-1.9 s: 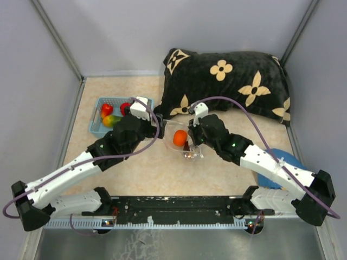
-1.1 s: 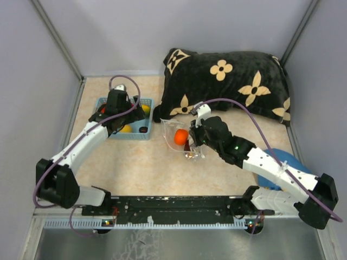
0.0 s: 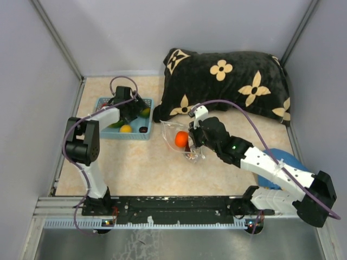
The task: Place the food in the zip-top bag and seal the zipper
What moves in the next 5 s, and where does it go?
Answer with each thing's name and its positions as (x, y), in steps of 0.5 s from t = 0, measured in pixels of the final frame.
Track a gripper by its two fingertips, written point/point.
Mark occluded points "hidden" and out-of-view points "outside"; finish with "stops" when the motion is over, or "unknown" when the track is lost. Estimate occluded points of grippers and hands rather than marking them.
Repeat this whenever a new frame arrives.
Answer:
round yellow-green fruit: (144, 112) (141, 113) (138, 118) (149, 123) (165, 132) (177, 137) (178, 140) (179, 143) (180, 147) (180, 150) (182, 151)
robot's left gripper: (136, 116)/(147, 107) (135, 115)/(144, 108) (132, 117)/(140, 111) (145, 117)/(155, 117) (162, 123)/(171, 130) (175, 128)/(184, 139) (168, 122)/(179, 131) (163, 117)/(179, 127) (155, 124)/(174, 131) (158, 140)/(169, 142) (166, 142)/(166, 142)

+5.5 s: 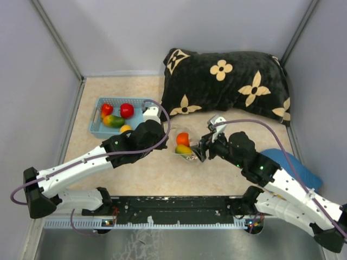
clear zip-top bag: (184, 142) (186, 142) (184, 139) (181, 137) (181, 135) (183, 133) (186, 132) (188, 137) (190, 139) stops
orange: (183, 140) (183, 139) (184, 141) (179, 138) (178, 136) (181, 133) (184, 130) (183, 137) (187, 136) stops
round yellow-green fruit: (184, 151) (184, 150) (186, 150) (182, 147) (181, 145) (183, 143) (186, 141) (186, 148) (194, 146) stops
dark red-brown food piece: (191, 155) (193, 155) (195, 153) (192, 152) (192, 150) (196, 147) (199, 143) (200, 149) (203, 143) stops
robot's left gripper: (167, 137)/(167, 137) (168, 136)/(168, 136) (164, 131)/(164, 131) (160, 124)/(160, 124) (164, 124)/(164, 124) (166, 125)/(166, 125) (164, 126)/(164, 126) (163, 128)/(166, 128) (139, 120)/(154, 120) (114, 120)/(132, 116) (108, 121)/(124, 114)
robot's right gripper: (191, 146)/(201, 137) (194, 162)/(203, 153) (196, 151)/(197, 151) (195, 142)/(196, 142) (190, 142)/(201, 134) (187, 131)/(196, 126) (196, 114)/(196, 114) (196, 120)/(196, 120) stops

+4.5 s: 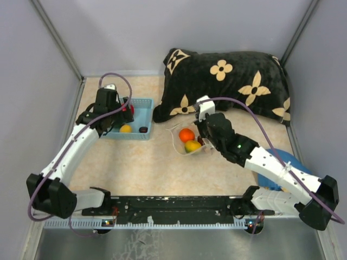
red apple: (127, 110) (127, 110) (128, 110) (128, 110) (129, 110) (133, 111) (147, 120) (158, 127) (175, 133) (180, 132) (181, 131)
robot's left gripper: (113, 120)/(131, 117) (109, 120)/(125, 113) (118, 106)/(133, 102) (120, 111)/(136, 109) (121, 113)/(135, 111) (126, 112)/(141, 110) (139, 122)/(154, 122) (154, 126)/(166, 132) (177, 136)/(189, 146) (175, 131)/(191, 139) (172, 129)/(189, 137)
robot's right gripper: (198, 120)/(198, 120) (198, 121)/(198, 121) (197, 121)/(198, 121) (197, 121)/(197, 121) (196, 122)/(197, 121) (196, 122)/(197, 122) (195, 122)/(195, 122) (193, 123)/(193, 123) stops

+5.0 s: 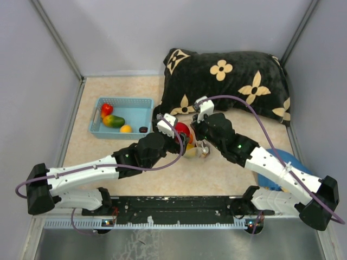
red apple: (181, 131) (178, 137) (179, 141) (179, 141) (180, 140) (180, 141) (180, 141) (180, 141) (180, 141) hidden hidden
yellow lemon: (126, 129) (126, 129) hidden (126, 129) (126, 129) (126, 130) (126, 130) (129, 128) (148, 122) (167, 132) (183, 141)
robot's left gripper: (172, 129)/(189, 137) (170, 130)/(188, 138) (151, 119)/(170, 123) (125, 121)/(143, 119) (116, 130)/(132, 126) (119, 133)/(134, 129) (122, 134)/(133, 132) (126, 128)/(137, 125) (144, 122)/(155, 122) (162, 129)/(170, 134) (184, 138)/(192, 146)

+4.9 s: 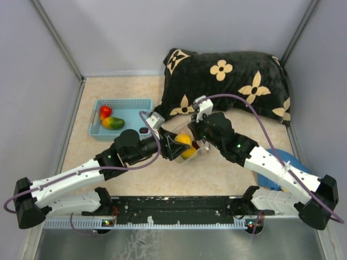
yellow lemon: (183, 141) (186, 140) hidden (187, 151) (191, 153) stops
green-orange papaya: (113, 123) (113, 123) (113, 123) (113, 123) (113, 123) (113, 123) (113, 123) (113, 124) (112, 125) (120, 124) (139, 122)
robot's left gripper: (181, 137)/(189, 145) (183, 137)/(194, 144) (182, 135)/(197, 144) (177, 132)/(193, 141) (156, 122)/(174, 127) (120, 122)/(138, 117) (104, 129)/(117, 116) (106, 128)/(116, 116) (111, 130)/(118, 122) (114, 129)/(121, 121) (137, 125)/(147, 121)

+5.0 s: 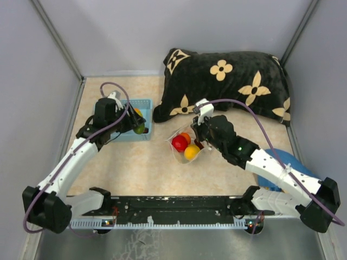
yellow lemon: (192, 152) (194, 151) (191, 150) (191, 147) (186, 147) (181, 148) (181, 151) (182, 152) (187, 153) (186, 153) (184, 153)
green-orange papaya: (138, 121) (150, 130) (171, 150) (175, 145) (176, 140) (175, 135) (179, 134) (182, 136) (184, 137) stops
robot's left gripper: (135, 124)/(145, 120) (149, 132)/(157, 132) (171, 151)/(178, 155) (178, 146)/(186, 149) (172, 140)/(182, 142) (170, 133)/(181, 133) (174, 136)/(185, 135) (174, 139)/(186, 136) (176, 140)/(184, 138) (181, 143)/(188, 142) (170, 139)/(180, 137)
robot's right gripper: (191, 125)/(191, 124) (190, 122)/(191, 122) (189, 122)/(189, 121) (187, 122)/(187, 122) (183, 125)/(184, 125) (180, 129)/(180, 129) (181, 126)/(181, 126) (184, 124)/(184, 124) (186, 124)/(186, 123) (184, 124)/(185, 124) (188, 124)/(188, 124)

